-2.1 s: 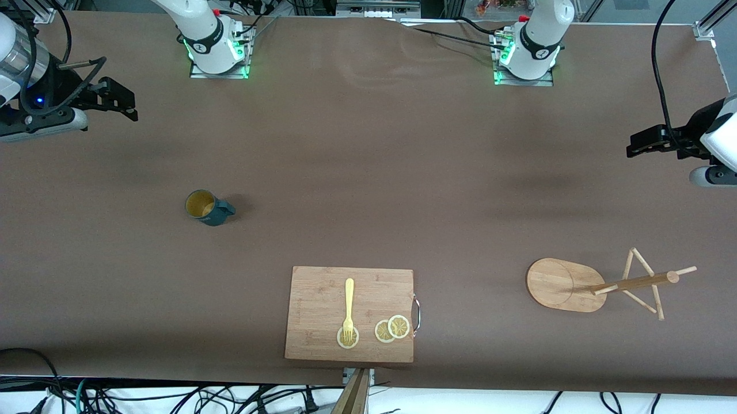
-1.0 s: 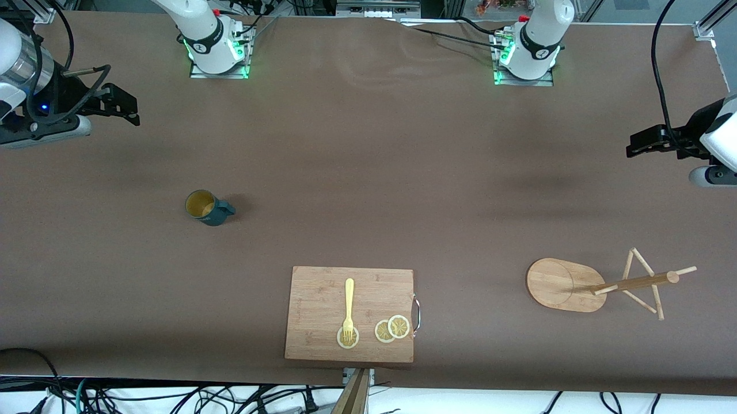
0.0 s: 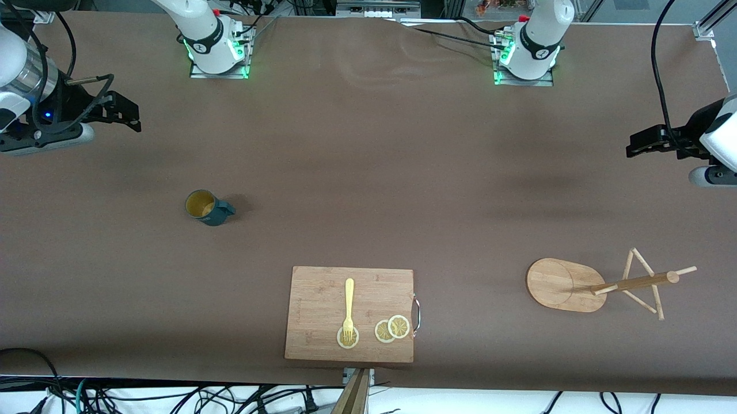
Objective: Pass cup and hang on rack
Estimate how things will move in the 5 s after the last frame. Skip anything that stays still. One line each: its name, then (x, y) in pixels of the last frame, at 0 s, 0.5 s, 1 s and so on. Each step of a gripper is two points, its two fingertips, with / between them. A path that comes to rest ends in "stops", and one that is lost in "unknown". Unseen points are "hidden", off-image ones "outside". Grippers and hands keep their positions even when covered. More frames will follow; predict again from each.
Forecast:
teal mug with yellow interior: (208, 208) (208, 208) (208, 208) (208, 208) (208, 208) (209, 208) (213, 208) (242, 205) (322, 191) (376, 175) (423, 158)
robot's right gripper: (92, 136)/(137, 128) (117, 163)/(158, 156) (160, 197)/(194, 191) (164, 206)/(197, 201) (171, 211)/(200, 207) (181, 208)/(198, 205) (191, 206)/(193, 206) (213, 208)/(214, 208) (297, 194)/(299, 194) (389, 167)/(390, 167) (406, 156)/(408, 156)

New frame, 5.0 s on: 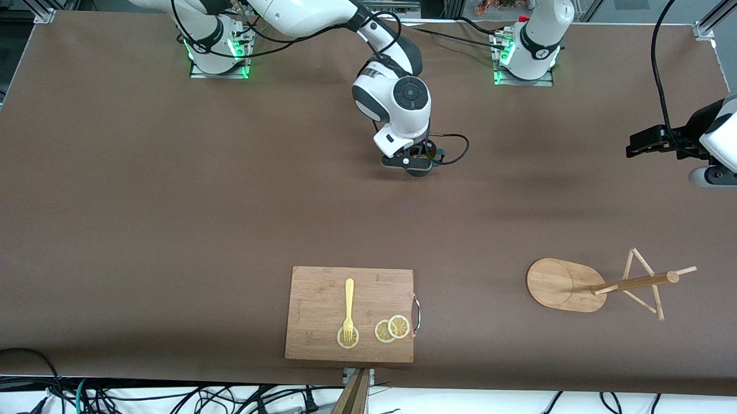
robot's left gripper: (629, 152)/(675, 153) (628, 153)/(674, 154) (623, 156)/(669, 157) (592, 149)/(636, 157) (562, 146)/(590, 172) (515, 157)/(529, 188) (487, 162)/(493, 193) (474, 157)/(478, 188) (465, 153)/(469, 181) (448, 146)/(451, 174) (439, 142)/(441, 170)
robot's right gripper: (406, 156)/(408, 156) (406, 156)/(409, 156) (403, 156)/(416, 157) (400, 148)/(431, 151) (329, 167)/(368, 173) (197, 153)/(240, 155) (102, 121)/(146, 119) (89, 105)/(136, 104) (87, 122)/(132, 121) (86, 125)/(131, 124) (72, 124)/(118, 125)

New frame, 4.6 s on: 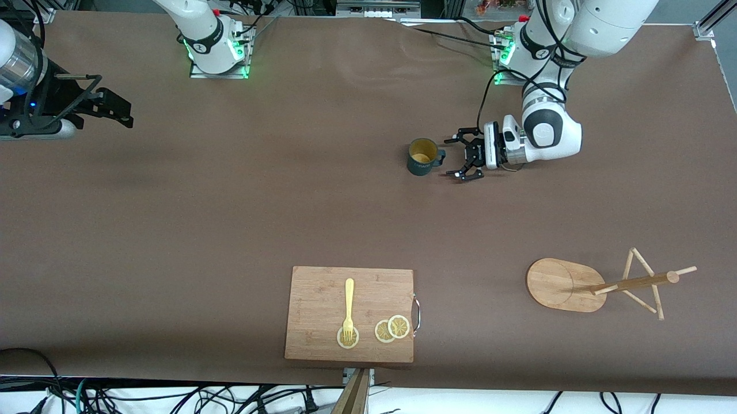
teal mug with yellow interior: (423, 158) (423, 158) (423, 158) (423, 157) (429, 162) (459, 174) (529, 179) (581, 194) (603, 214) (618, 237) (630, 246)
robot's left gripper: (444, 144)/(446, 172) (439, 141)/(441, 169) (437, 142)/(440, 169) (433, 149)/(435, 164) (435, 157)/(436, 163) (468, 162)/(469, 169) (537, 160)/(537, 166) (592, 169)/(588, 172) (618, 198)/(612, 200) (629, 217)/(621, 218) (638, 223)/(629, 224)
robot's right gripper: (84, 125)/(129, 124) (68, 124)/(115, 125) stops

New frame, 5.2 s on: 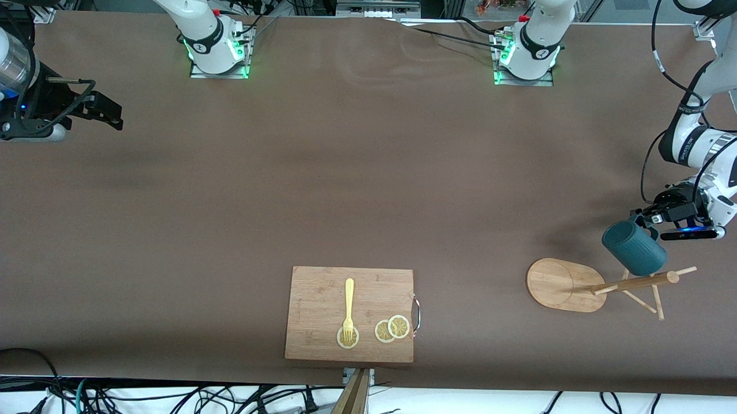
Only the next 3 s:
robot's left gripper: (642, 224)/(633, 225) (642, 225)/(631, 226) (655, 220)/(620, 224) (641, 187)/(612, 191) (649, 156)/(643, 167) (621, 156)/(646, 169) (637, 172)/(681, 188)

